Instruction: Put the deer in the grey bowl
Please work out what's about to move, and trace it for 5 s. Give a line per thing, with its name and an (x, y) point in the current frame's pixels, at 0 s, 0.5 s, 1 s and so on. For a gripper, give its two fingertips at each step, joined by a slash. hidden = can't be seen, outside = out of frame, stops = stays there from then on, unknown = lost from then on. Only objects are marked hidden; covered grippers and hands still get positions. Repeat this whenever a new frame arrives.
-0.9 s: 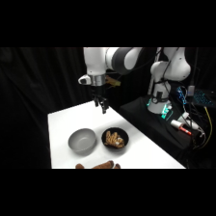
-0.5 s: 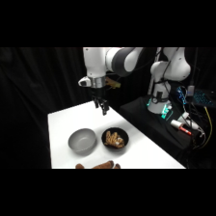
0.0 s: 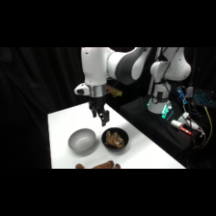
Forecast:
brown plush deer: (98, 168) (98, 168) (98, 168) (98, 168) (98, 168) (98, 168) (95, 167) (92, 165) (84, 156) (73, 141) (70, 131)
black robot gripper: (94, 117)/(104, 126) (88, 130)/(99, 141) (88, 145)/(98, 157) (87, 160)/(98, 174) (88, 168)/(98, 182) (91, 173)/(98, 182) (92, 172)/(96, 178) (90, 169)/(93, 174) (83, 159)/(85, 163) (72, 143)/(74, 147) (68, 132)/(70, 135)

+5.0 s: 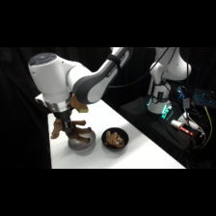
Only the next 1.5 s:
brown plush deer: (70, 131) (73, 133) (77, 139) (77, 139)
black robot gripper: (68, 132)/(70, 135) (71, 132)/(73, 136) (71, 125)/(72, 133) (70, 119)/(72, 129)

